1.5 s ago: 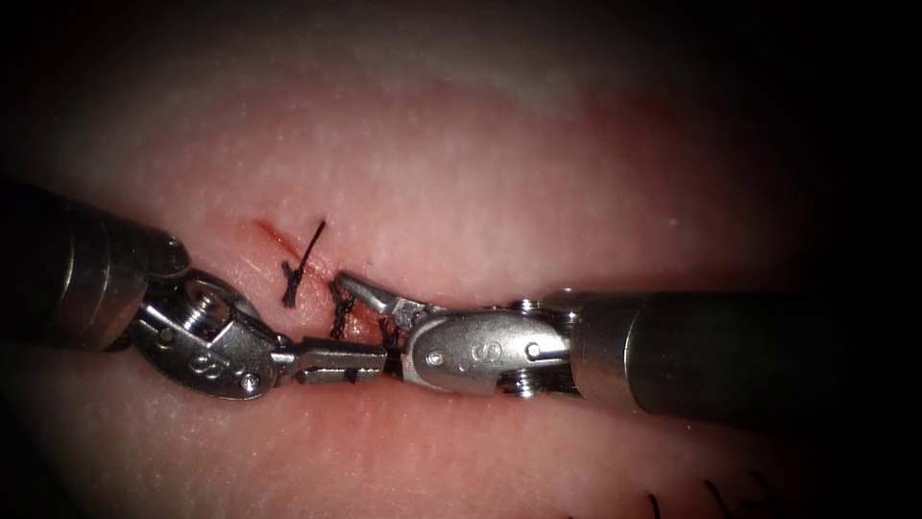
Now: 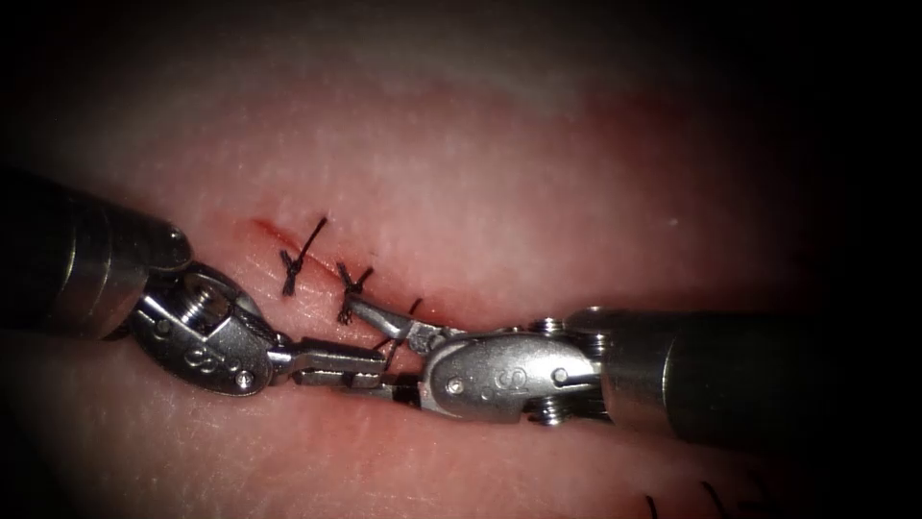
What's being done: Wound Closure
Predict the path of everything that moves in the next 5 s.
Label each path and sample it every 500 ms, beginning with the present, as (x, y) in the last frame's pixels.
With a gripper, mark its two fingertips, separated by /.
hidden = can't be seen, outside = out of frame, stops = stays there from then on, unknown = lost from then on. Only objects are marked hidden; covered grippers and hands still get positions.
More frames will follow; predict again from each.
black suture thread piece: (367, 362) (365, 364) (364, 365) (364, 366) (385, 387) (410, 414) (458, 457) (540, 516) (488, 516) (405, 473) (409, 467)
left gripper: (385, 360)/(382, 381) (385, 364)/(381, 385) (385, 366)/(380, 387) (386, 367)/(380, 388) (408, 392)/(402, 413) (436, 424)/(428, 445) (484, 469)/(477, 492) outside (494, 512)/(487, 517) (375, 422)/(373, 515) (294, 409)/(290, 517)
right gripper: (349, 303)/(331, 379) (314, 286)/(301, 367) (291, 299)/(286, 361) (272, 320)/(273, 356) (350, 285)/(346, 335) (453, 237)/(440, 311) (563, 200)/(543, 293) (589, 216)/(567, 303) (565, 225)/(545, 308) (565, 231)/(543, 314) (566, 235)/(546, 319)

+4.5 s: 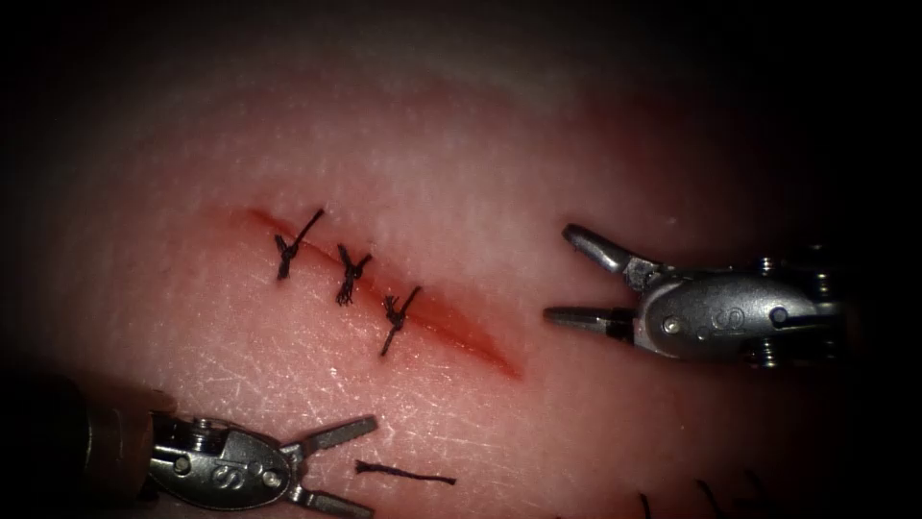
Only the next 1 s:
left gripper: (375, 422)/(373, 515) (294, 409)/(290, 517) (239, 341)/(237, 414)

